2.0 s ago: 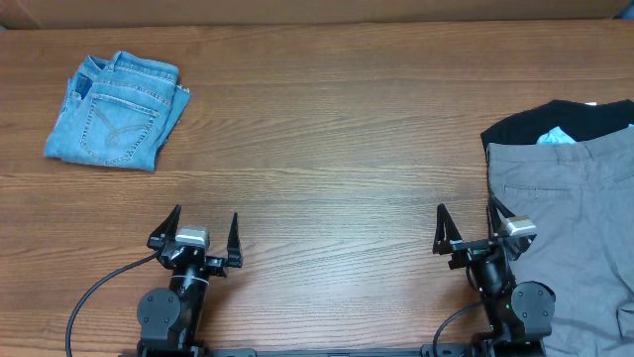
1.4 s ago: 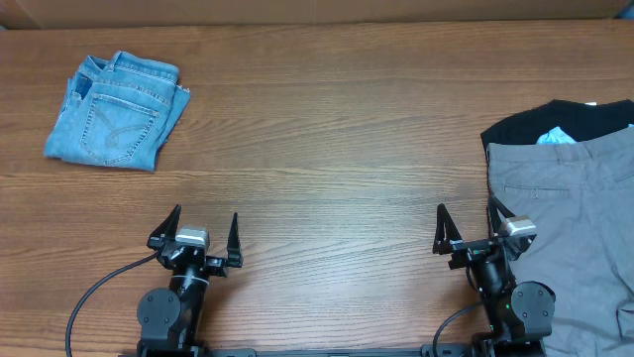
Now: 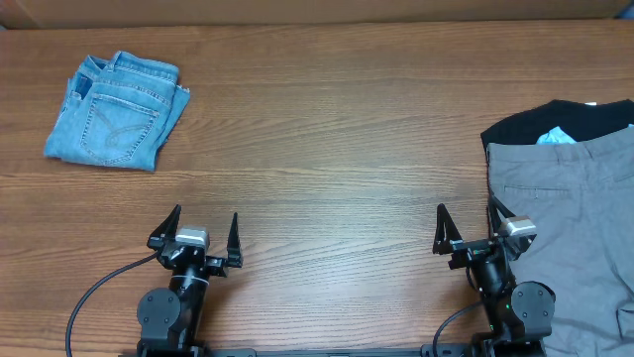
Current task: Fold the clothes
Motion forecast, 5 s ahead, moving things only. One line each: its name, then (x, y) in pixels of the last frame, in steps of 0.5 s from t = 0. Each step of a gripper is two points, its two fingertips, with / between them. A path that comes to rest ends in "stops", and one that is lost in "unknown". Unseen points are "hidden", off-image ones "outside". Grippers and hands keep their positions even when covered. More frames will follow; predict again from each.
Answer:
gray shorts: (580, 248) (580, 248) (580, 248) (580, 248) (580, 248) (580, 248) (580, 247) (580, 245) (567, 234) (553, 225) (553, 224)
black and light blue shirts: (577, 228) (577, 228) (577, 228) (577, 228) (577, 228) (577, 228) (577, 228) (578, 226) (570, 218) (557, 209) (557, 209)
robot's left gripper: (181, 207)/(234, 214) (181, 207)/(234, 214) (181, 207)/(234, 214) (185, 204)/(239, 216) (156, 168)/(217, 167) (184, 175)/(239, 175) (184, 181)/(239, 180) stops
robot's right gripper: (441, 206)/(489, 198) (441, 206)/(489, 198) (435, 209)/(483, 198) (431, 213)/(477, 192) (426, 142)/(474, 148) (482, 152)/(510, 167) (486, 164)/(509, 175) (510, 151)/(510, 151) (537, 96)/(539, 97) (568, 110)/(577, 116) (575, 166)/(576, 166)

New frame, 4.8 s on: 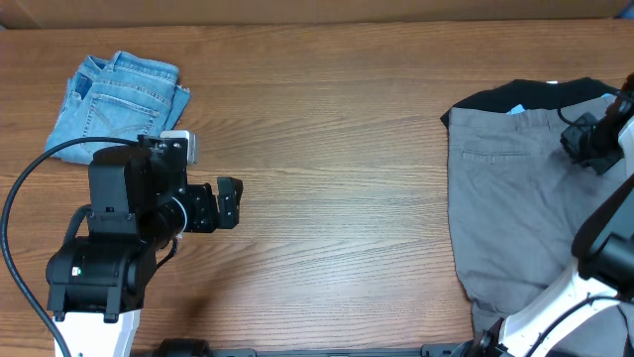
gray shorts: (551, 224) (555, 224) (557, 224) (557, 224) (557, 224) (543, 220) (474, 197) (435, 190) (428, 190) (400, 192) (352, 195)
robot's left gripper: (185, 185)/(239, 184) (185, 185)/(239, 184) (185, 184)/(239, 183) (185, 183)/(239, 182) (185, 183)/(239, 182) (185, 183)/(240, 183) (168, 161)/(228, 161) (167, 132)/(230, 137) (258, 165)/(299, 172) (269, 184)/(269, 184) (113, 193)/(136, 179)
robot's right gripper: (571, 153)/(573, 156) (624, 189)/(624, 189) (631, 111)/outside (455, 98)/(477, 106) (467, 112)/(483, 119) (500, 103)/(500, 104) (379, 42)/(387, 40) (385, 38)/(430, 36) (467, 57)/(520, 58) (462, 58)/(513, 61) (480, 56)/(532, 64)

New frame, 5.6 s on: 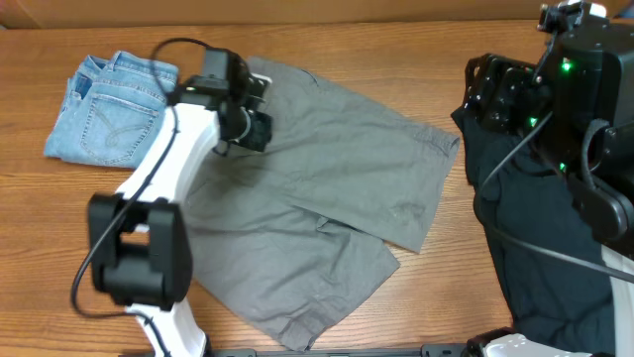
gray shorts: (295, 198) (263, 193) (242, 192) (237, 192) (267, 183) (288, 176) (289, 176) (298, 174) (317, 173) (333, 173) (333, 173)
folded blue jeans: (117, 111) (113, 111) (104, 114) stops
robot's left gripper: (249, 132)/(269, 137) (244, 140)/(244, 140) (177, 125)/(183, 123) (127, 85)/(149, 81) (128, 105)/(154, 99) (121, 118)/(155, 110) (141, 160)/(170, 154) (185, 215)/(202, 210) (192, 226)/(204, 223) (192, 238)/(217, 230) (206, 241)/(210, 240)
robot's right gripper: (469, 68)/(520, 78) (466, 82)/(514, 95) (395, 113)/(433, 121) (358, 164)/(385, 165) (385, 159)/(385, 159) (425, 112)/(447, 116) (419, 149)/(444, 156) (402, 197)/(414, 200) (452, 185)/(459, 187) (457, 157)/(482, 167) (446, 156)/(472, 169)

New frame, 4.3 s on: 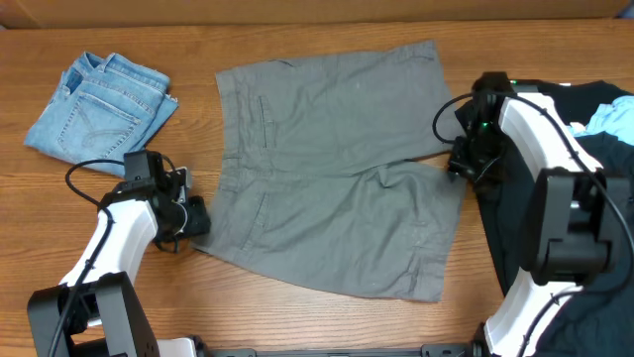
robot's left gripper: (190, 227)/(208, 222) (197, 243)/(217, 237) (213, 243)/(213, 242) (212, 236)/(212, 236) (212, 236)/(212, 236) (210, 237)/(212, 236) (209, 237)/(213, 235) (209, 237)/(213, 235) (208, 238)/(213, 235) (208, 229)/(208, 229) (209, 210)/(209, 210)
robot's right gripper: (454, 181)/(474, 187) (452, 146)/(479, 158) (436, 209)/(461, 223) (425, 275)/(446, 290) (422, 281)/(436, 294) (437, 240)/(457, 258) (434, 283)/(446, 294) (426, 289)/(442, 306) (429, 289)/(439, 300) (442, 270)/(442, 271) (448, 239)/(448, 239)

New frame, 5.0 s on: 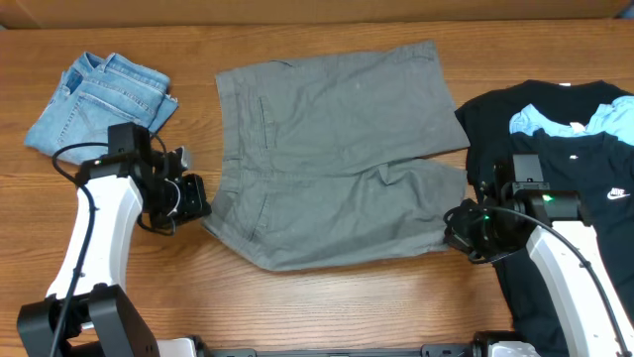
gray shorts: (335, 162) (328, 164) (321, 165) (317, 164) (319, 160) (321, 161) (322, 165) (323, 169) (321, 175) (316, 175) (292, 179)
robot's left gripper: (209, 210)/(209, 210) (164, 226)/(164, 226) (153, 221)/(154, 221) (162, 174)/(162, 174) (144, 176)/(175, 159) (185, 185)/(202, 178) (216, 221)/(236, 216) (208, 225)/(208, 225) (153, 184)/(186, 172) (176, 214)/(213, 197) (220, 197)/(234, 192)
robot's right gripper: (448, 239)/(448, 239) (488, 204)/(488, 204) (470, 134)/(470, 134) (433, 90)/(433, 90) (425, 61)/(450, 79) (429, 128)/(457, 141) (426, 173)/(456, 184) (449, 206)/(449, 206) (438, 166)/(461, 176) (390, 163)/(402, 166) (384, 187)/(396, 190)

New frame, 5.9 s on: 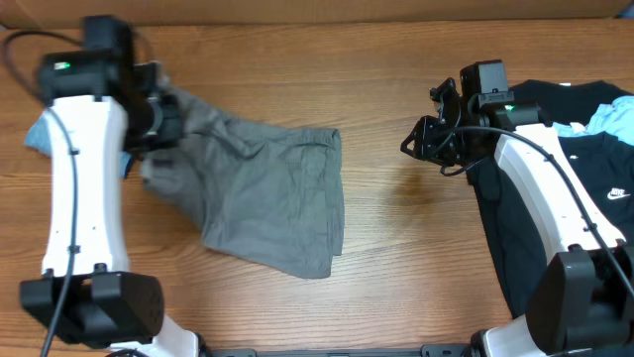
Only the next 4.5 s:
gray shorts: (250, 184) (277, 200) (280, 200) (280, 200) (280, 200) (286, 202) (286, 202) (296, 200) (313, 196) (315, 195)
robot's left gripper: (176, 142)/(177, 142) (281, 172)/(291, 172) (265, 158)/(302, 159) (221, 145)/(221, 144) (239, 198)/(240, 197) (238, 214)/(240, 214) (227, 166)/(256, 163) (227, 166)/(257, 163) (227, 162)/(258, 159) (245, 194)/(274, 188)
robot's right gripper: (403, 148)/(414, 151) (415, 147)/(426, 151) (411, 148)/(424, 152) (331, 184)/(346, 180) (324, 230)/(326, 229) (345, 208)/(362, 206) (323, 179)/(341, 177) (325, 186)/(326, 186) (366, 176)/(389, 174) (350, 199)/(361, 199)

